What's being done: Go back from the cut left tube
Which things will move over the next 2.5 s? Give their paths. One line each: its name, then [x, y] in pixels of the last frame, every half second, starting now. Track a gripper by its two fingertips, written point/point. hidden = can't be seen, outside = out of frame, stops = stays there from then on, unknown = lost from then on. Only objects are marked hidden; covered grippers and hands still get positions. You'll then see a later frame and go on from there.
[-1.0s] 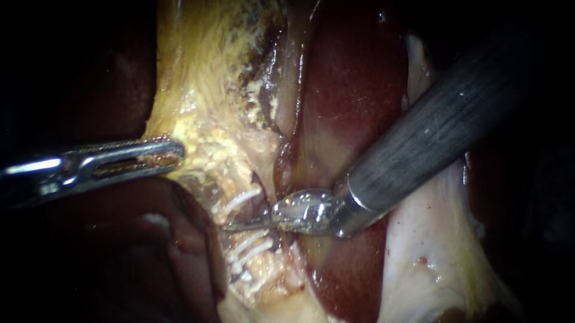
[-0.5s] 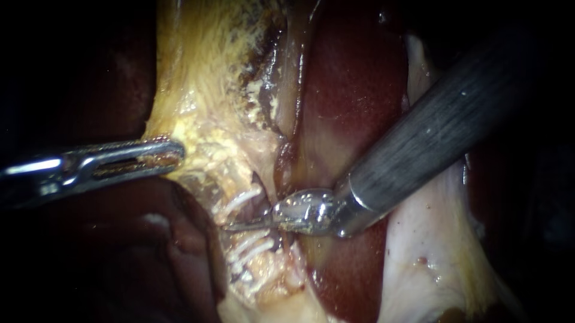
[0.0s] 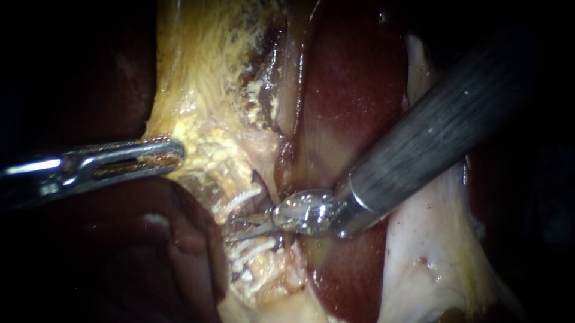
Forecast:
yellow gallbladder with clipped duct: [218, 99] [218, 98] [217, 98] [217, 97] [238, 95] [260, 93]
left gripper: [181, 147]/[182, 159] [181, 146]/[181, 158] [180, 145]/[181, 157] [179, 144]/[180, 156] [214, 137]/[215, 149] [250, 130]/[250, 142]
right gripper: [230, 220]/[224, 240] [259, 205]/[259, 235] [287, 191]/[294, 230] [316, 176]/[329, 224] [323, 170]/[336, 219] [330, 163]/[342, 214]

